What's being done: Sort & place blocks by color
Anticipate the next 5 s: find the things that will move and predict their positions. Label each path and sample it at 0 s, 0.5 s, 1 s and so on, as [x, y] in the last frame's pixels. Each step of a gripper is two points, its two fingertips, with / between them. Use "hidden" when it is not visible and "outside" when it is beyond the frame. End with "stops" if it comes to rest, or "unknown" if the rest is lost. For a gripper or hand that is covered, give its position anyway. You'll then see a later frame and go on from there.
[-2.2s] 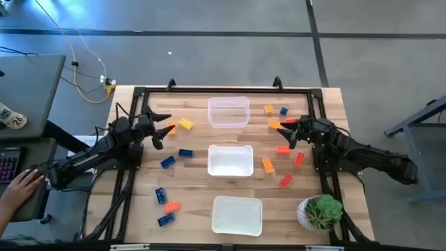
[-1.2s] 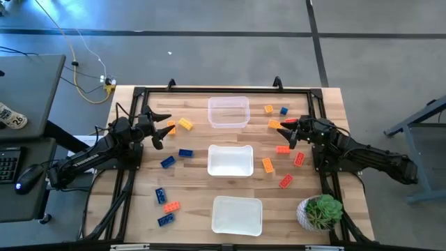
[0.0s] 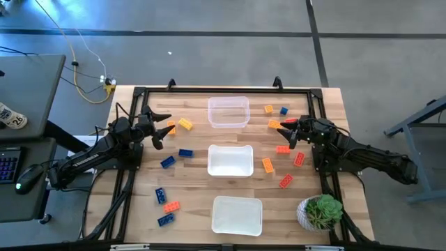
robot's right gripper: [277, 129]/[280, 124] [277, 129]/[280, 124] [277, 129]/[280, 124] [277, 129]/[280, 124] [277, 129]/[280, 124] [280, 118]/[282, 117] [294, 95]/[296, 93] [285, 104]/[292, 99] [277, 115]/[283, 109] [273, 125]/[278, 116] [274, 130]/[277, 121]

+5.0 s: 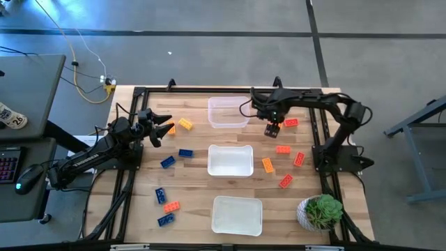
yellow block: [275, 125] [275, 125] [275, 125] [275, 125] [276, 126] [277, 128] [278, 130] [254, 110] [239, 97] stops
robot's right gripper: [274, 130]/[277, 121] [275, 129]/[278, 120] [274, 128]/[278, 119] [273, 128]/[278, 120] [273, 128]/[276, 125] [278, 133]/[281, 130] [273, 131]/[276, 129] [245, 114]/[249, 112] [231, 87]/[234, 85] [232, 94]/[235, 92] [234, 98]/[237, 96]

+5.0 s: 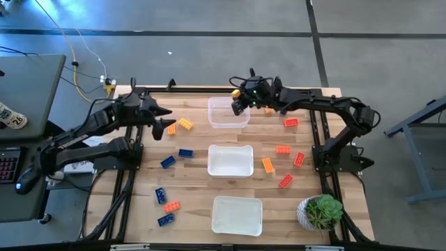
yellow block: [237, 96] [236, 99] [233, 104] [232, 105] [229, 113] [228, 116] stops
blue block: [185, 153] [185, 153] [185, 153] [185, 153] [185, 153] [185, 153] hidden hidden [215, 148] [217, 150] [218, 154]
robot's left gripper: [173, 112]/[176, 120] [179, 125]/[181, 134] [184, 141]/[184, 151] [184, 149]/[183, 158] [184, 149]/[183, 159] [184, 151]/[184, 156] [186, 152]/[186, 156] [201, 145]/[201, 150] [214, 146]/[213, 151] [219, 152]/[219, 157] [219, 155]/[218, 160]
robot's right gripper: [234, 98]/[237, 96] [233, 103]/[237, 100] [231, 110]/[235, 107] [230, 110]/[235, 106] [228, 109]/[234, 103] [229, 101]/[234, 95] [235, 108]/[241, 102] [243, 116]/[249, 109] [261, 117]/[269, 111] [266, 132]/[274, 126] [275, 155]/[283, 150]

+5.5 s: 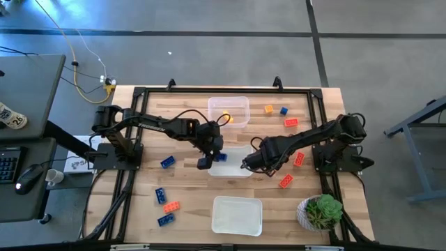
robot's left gripper: [220, 153]/[218, 161] [223, 150]/[222, 160] [233, 141]/[233, 152] [222, 125]/[223, 135] [211, 120]/[212, 130] [211, 118]/[212, 129] [211, 118]/[212, 128] [211, 118]/[212, 128] [211, 118]/[212, 129] [211, 117]/[212, 128] [208, 108]/[210, 118]
robot's right gripper: [280, 159]/[287, 152] [280, 149]/[285, 141] [288, 150]/[292, 143] [282, 151]/[283, 143] [280, 154]/[281, 145] [281, 152]/[282, 144] [280, 150]/[281, 142] [280, 152]/[281, 143] [282, 153]/[283, 145] [282, 154]/[283, 146] [282, 155]/[283, 149]

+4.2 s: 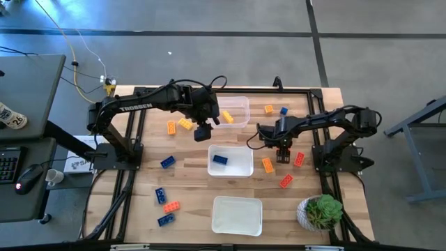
red block: [283, 149] [283, 149] [283, 150] [281, 152] [266, 163] [247, 176] [237, 195] [239, 212] [240, 217] stops
robot's left gripper: [211, 118]/[212, 129] [210, 114]/[211, 124] [206, 105]/[209, 115] [204, 99]/[206, 110] [200, 99]/[201, 109] [199, 100]/[202, 109] [187, 113]/[190, 122] [184, 128]/[188, 138] [177, 137]/[181, 146] [174, 130]/[180, 138] [169, 120]/[177, 127]
robot's right gripper: [282, 153]/[283, 145] [282, 154]/[282, 147] [282, 155]/[283, 150] [279, 155]/[281, 151] [266, 161]/[268, 157] [237, 177]/[239, 173] [233, 200]/[233, 195] [240, 219]/[240, 213] [242, 222]/[242, 212] [241, 207]/[241, 197] [237, 166]/[238, 158]

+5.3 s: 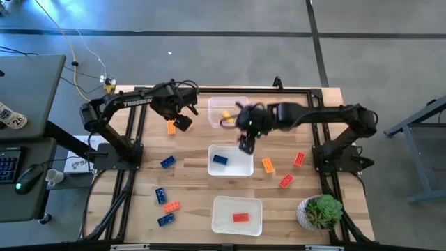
orange block: [171, 128] [171, 128] [171, 128] [172, 127] [176, 121] [188, 108] [203, 99] [216, 99] [221, 107] [221, 114] [218, 120]
robot's left gripper: [167, 117]/[175, 123] [166, 124]/[176, 127] [166, 127]/[175, 128] [166, 131]/[175, 131] [170, 128]/[174, 130] [180, 113]/[184, 115] [203, 99]/[206, 103] [215, 102]/[217, 105] [219, 109]/[221, 113] [218, 108]/[221, 114] [214, 106]/[218, 113]
robot's right gripper: [238, 139]/[241, 131] [247, 116]/[250, 108] [253, 113]/[256, 105] [253, 113]/[255, 105] [252, 113]/[256, 105] [250, 117]/[255, 110] [250, 114]/[256, 109] [251, 110]/[258, 106] [253, 114]/[260, 109] [264, 120]/[271, 117] [271, 116]/[278, 110]

